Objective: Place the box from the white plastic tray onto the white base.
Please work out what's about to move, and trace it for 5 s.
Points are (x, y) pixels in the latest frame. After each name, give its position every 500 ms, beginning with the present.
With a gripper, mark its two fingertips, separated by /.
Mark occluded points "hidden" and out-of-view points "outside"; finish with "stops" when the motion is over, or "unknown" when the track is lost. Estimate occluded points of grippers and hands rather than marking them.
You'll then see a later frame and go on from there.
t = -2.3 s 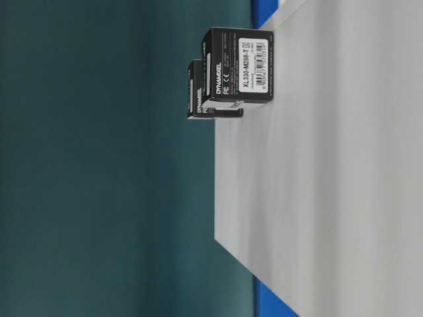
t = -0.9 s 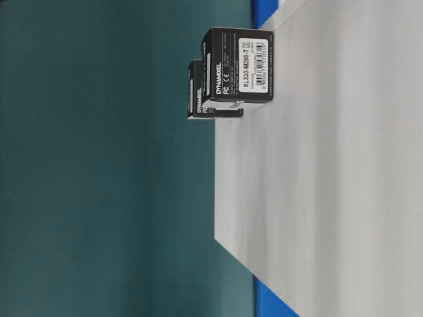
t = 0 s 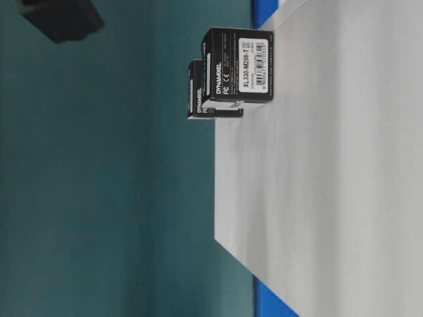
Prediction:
black Dynamixel box: hidden hidden hidden hidden hidden hidden hidden (152, 6) (219, 30) (261, 44) (269, 42)
black robot gripper: outside outside outside outside outside outside outside (157, 0)/(158, 19) (231, 24)/(218, 46) (276, 37)/(255, 60) (284, 37)/(261, 60)

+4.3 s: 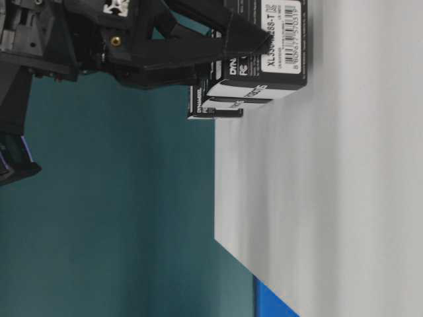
black Dynamixel box: (258, 44) (265, 43) (272, 41) (275, 39) (275, 38) (276, 34) stops
black robot gripper: (272, 38)/(252, 61) (280, 37)/(259, 60) (288, 36)/(264, 59) (291, 33)/(267, 56) (300, 31)/(268, 57) (286, 16)/(247, 61) (90, 4)/(127, 77) outside outside outside outside

